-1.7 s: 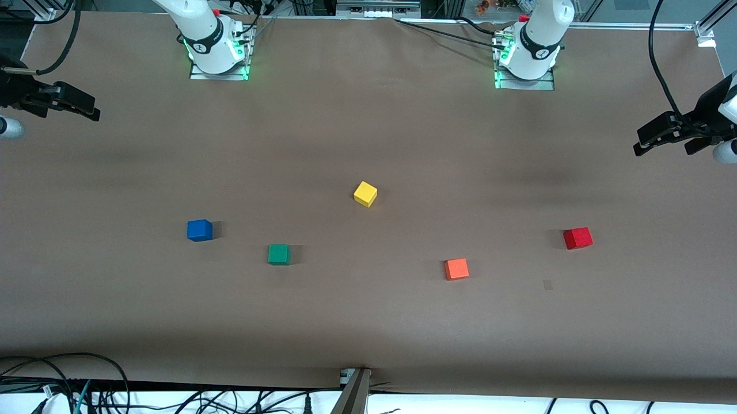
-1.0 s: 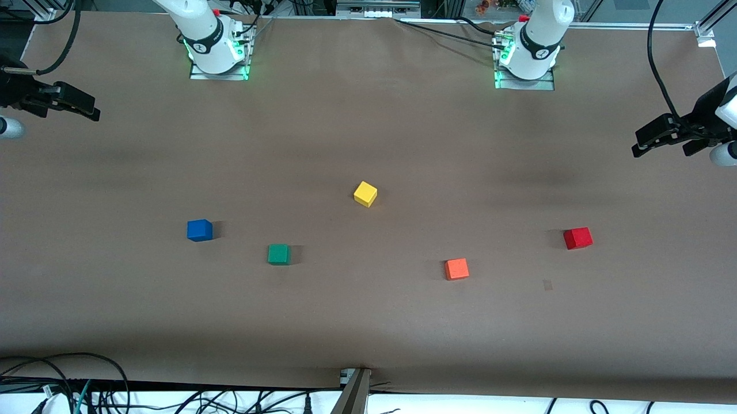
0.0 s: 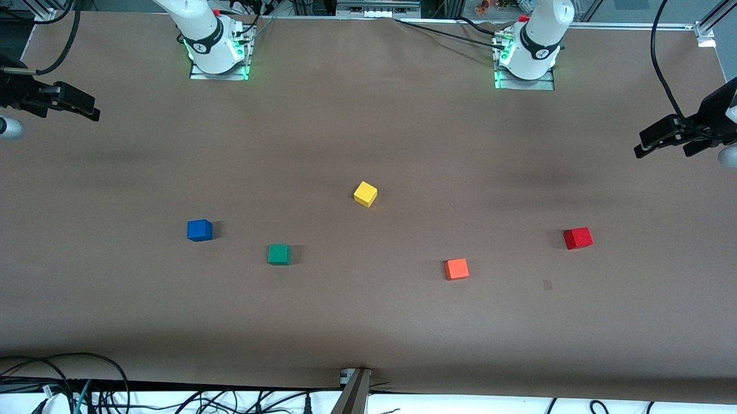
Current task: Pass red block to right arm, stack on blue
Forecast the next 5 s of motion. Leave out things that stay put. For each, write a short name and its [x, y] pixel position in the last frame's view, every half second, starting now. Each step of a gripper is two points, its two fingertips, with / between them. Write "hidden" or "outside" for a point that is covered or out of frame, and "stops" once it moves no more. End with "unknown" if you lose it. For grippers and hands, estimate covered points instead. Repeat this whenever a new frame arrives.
robot's left gripper: [637, 153]/[683, 151] [640, 154]/[685, 152] [640, 153]/[684, 151] [640, 152]/[684, 150] [638, 152]/[682, 150] [632, 158]/[676, 156] [631, 175]/[672, 170] [647, 171]/[694, 172] [671, 170]/[723, 179] [710, 174]/outside [706, 181]/[735, 210]

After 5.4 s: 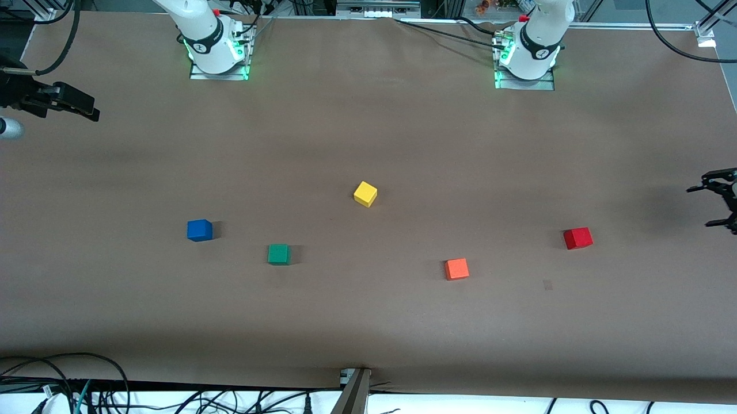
red block: [578, 238] [578, 238] [578, 238] [578, 238] [577, 239] [567, 243] [539, 250] [493, 261] [438, 269] [377, 263] [334, 250]
robot's left gripper: [690, 192]/[708, 224] [656, 197]/[665, 229] [617, 208]/[624, 238] [592, 218]/[598, 247] [576, 225]/[582, 255] [562, 235]/[565, 254] [530, 244]/[532, 262] [481, 256]/[483, 275] [427, 261]/[428, 282] [360, 257]/[364, 280] [316, 239]/[322, 263]
robot's right gripper: [48, 113]/[95, 117] [49, 115]/[97, 118] [49, 115]/[97, 119] [49, 115]/[97, 119] [49, 115]/[97, 119] [49, 115]/[97, 119] [51, 116]/[99, 119] [65, 131]/[110, 134] [90, 141]/[131, 143] [181, 182]/[202, 183] [227, 211]/[231, 211]

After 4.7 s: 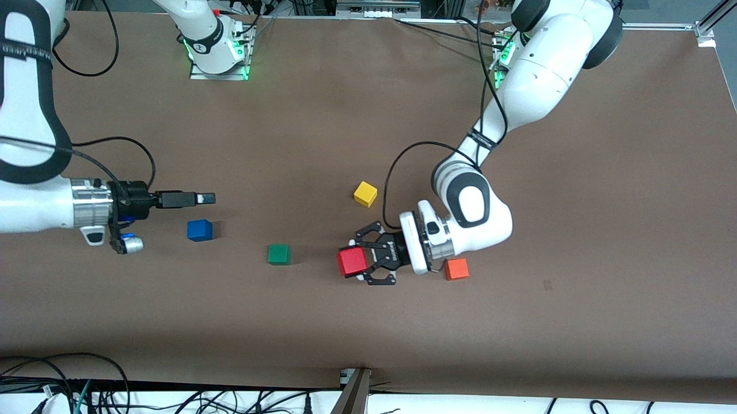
red block: [352, 260] [320, 242] [302, 231] [287, 221] [284, 219] [284, 219] [284, 219] [284, 219] [284, 219] [278, 223] [260, 229]
robot's left gripper: [338, 252]/[344, 275] [306, 233]/[311, 257] [285, 221]/[291, 246] [272, 213]/[278, 238] [271, 212]/[277, 237] [270, 212]/[277, 236] [270, 212]/[277, 237] [270, 212]/[277, 237] [272, 213]/[281, 242] [280, 213]/[294, 254] [312, 238]/[326, 279]
robot's right gripper: [202, 198]/[216, 198] [232, 227]/[234, 225] [256, 246]/[262, 242] [273, 252]/[281, 245] [284, 239]/[293, 230] [282, 233]/[290, 224] [284, 233]/[289, 227] [284, 233]/[289, 228] [284, 233]/[290, 228] [282, 236]/[288, 231] [257, 242]/[269, 236]

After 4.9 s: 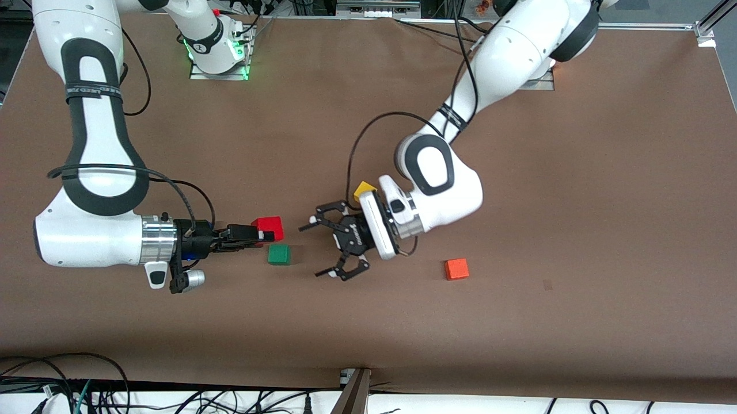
red block: [268, 229] [233, 231] [209, 230] [194, 225] stops
robot's left gripper: [299, 231]/[314, 272] [382, 247]/[386, 287] [512, 255]/[517, 294] [607, 231]/[610, 265] [678, 236]/[692, 272] outside outside outside outside [734, 88]/outside [696, 122]/outside
robot's right gripper: [264, 242]/[274, 236] [221, 245]/[238, 238] [196, 241]/[215, 235] [190, 232]/[209, 227] [176, 226]/[196, 221] [177, 227]/[197, 223] [179, 228]/[198, 224] [181, 230]/[200, 225] [180, 232]/[200, 227] [178, 233]/[202, 227] [167, 237]/[200, 230]

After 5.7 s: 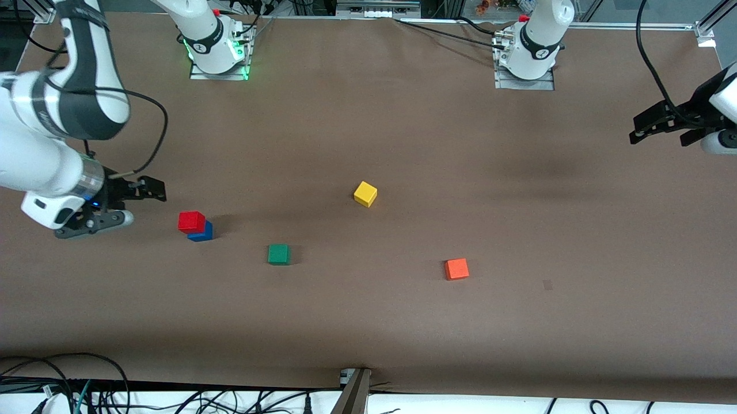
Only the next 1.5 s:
robot's left gripper: [633, 139]/[679, 141] [612, 149]/[657, 151] stops
robot's right gripper: [125, 207]/[163, 198] [81, 173]/[126, 166] [42, 127]/[91, 123] [21, 105]/[71, 104]

